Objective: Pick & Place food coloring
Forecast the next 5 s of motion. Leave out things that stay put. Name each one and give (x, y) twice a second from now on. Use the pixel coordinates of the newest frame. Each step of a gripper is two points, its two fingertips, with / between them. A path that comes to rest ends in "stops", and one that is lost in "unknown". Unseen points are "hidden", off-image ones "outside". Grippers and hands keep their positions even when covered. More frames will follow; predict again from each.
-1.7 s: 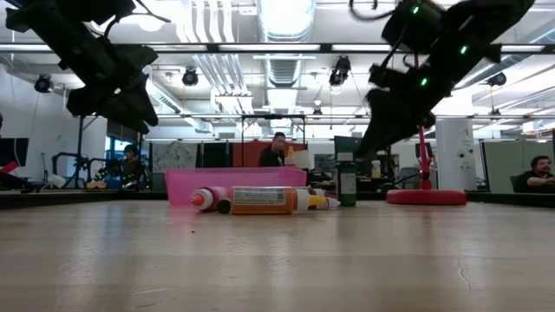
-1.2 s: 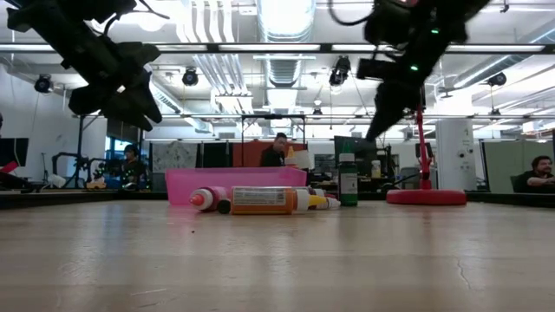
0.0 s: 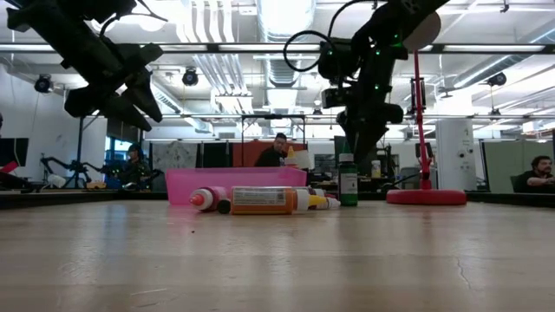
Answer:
green food coloring bottle: (348, 177) (348, 177) (348, 177) (348, 177) (346, 177) (343, 177) (335, 170) (276, 142) (277, 167) (278, 177) (278, 177)
robot's right gripper: (356, 163)/(349, 161) (345, 154)/(340, 153) (347, 161)/(342, 160) (352, 161)/(347, 161) (350, 163)/(346, 163) (343, 160)/(338, 159) (334, 150)/(332, 149) (277, 101)/(280, 102) (277, 145)/(281, 145) (276, 155)/(279, 155) (276, 157)/(279, 156)

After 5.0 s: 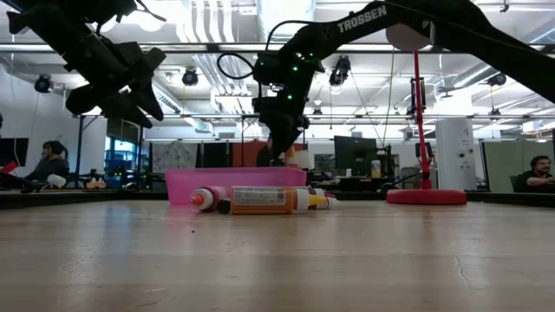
pink plastic bin: (236, 185) (236, 185) (236, 185) (236, 185) (238, 185) (248, 185) stops
robot's left gripper: (152, 124)/(162, 119) (152, 124)/(162, 119) (138, 141)/(150, 136) (157, 168)/(168, 163) (165, 189)/(176, 183) (173, 185)/(184, 178) (160, 185)/(171, 180) (154, 188)/(164, 183) (153, 188)/(163, 184) stops
robot's right gripper: (276, 157)/(279, 156) (274, 152)/(281, 151) (273, 130)/(283, 130) (289, 143)/(301, 143) (296, 151)/(308, 151) (293, 146)/(304, 148) (319, 127)/(326, 131) (339, 158)/(347, 164) (318, 173)/(332, 177) (306, 169)/(320, 173) (337, 174)/(338, 179)

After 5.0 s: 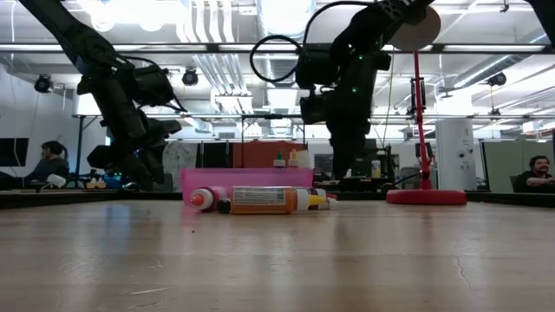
dark red food coloring bottle: (304, 197) (304, 197) (304, 197) (309, 198) (321, 195) (335, 188) (350, 181) hidden hidden hidden hidden
robot's right gripper: (337, 174)/(338, 179) (324, 181)/(318, 179) (320, 189)/(316, 187) (331, 204)/(326, 202) (321, 202)/(316, 200) (320, 203)/(317, 201) (360, 190)/(357, 190) (446, 124)/(451, 128) outside outside outside

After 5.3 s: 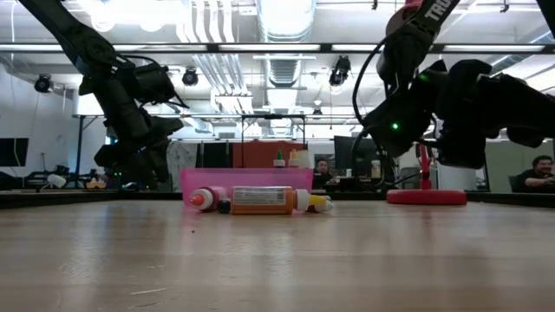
dark red food coloring bottle: hidden (553, 170) (553, 170) (553, 170) (553, 170) (553, 170) (553, 170) (553, 170) (553, 170) (541, 165) (447, 143)
robot's right gripper: outside (549, 129)/outside (516, 145)/(528, 147) (527, 110)/(493, 123) outside/(526, 120) outside/(535, 131) outside/(544, 135) outside/(552, 144) outside outside (424, 112)/(423, 113)

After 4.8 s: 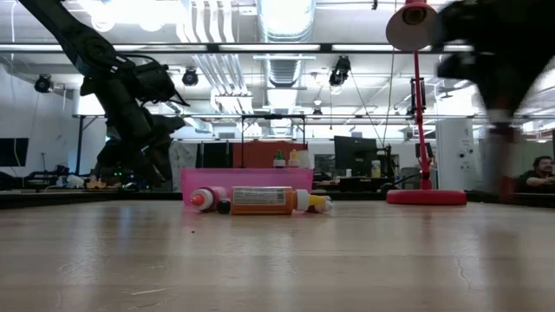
dark red food coloring bottle: (500, 151) (367, 132) (292, 134) (280, 166) (292, 177) stops
robot's left gripper: (159, 185)/(168, 181) (159, 185)/(168, 181) (136, 193)/(146, 189) (123, 201)/(134, 197) (130, 198)/(141, 194) (135, 196)/(146, 191) (134, 198)/(145, 192) (155, 176)/(164, 170) (171, 156)/(184, 147) (201, 162)/(217, 156) (196, 178)/(214, 173)
robot's right gripper: (513, 120)/(499, 122) (358, 106)/(361, 107) (295, 112)/(299, 113) (281, 145)/(285, 146) (291, 156)/(295, 157) (292, 154)/(299, 157) (292, 138)/(300, 141) (311, 106)/(317, 110) (370, 106)/(374, 110) (389, 113)/(391, 115) (391, 107)/(391, 109)

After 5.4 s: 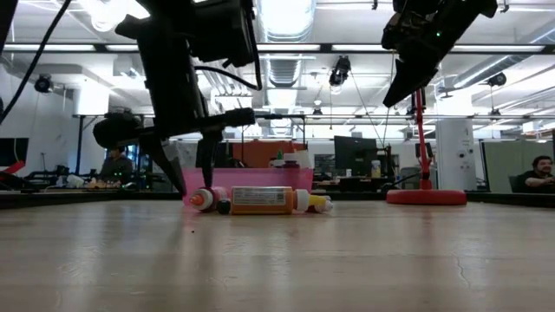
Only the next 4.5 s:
coral red food coloring bottle: (209, 198) (208, 198) (205, 198) (108, 152) (12, 106) hidden hidden hidden hidden hidden
robot's left gripper: (188, 193)/(207, 189) (193, 204)/(211, 201) (195, 207)/(209, 205) (129, 106)/(144, 101) outside outside outside outside outside/(3, 171) (9, 72)/(41, 66)

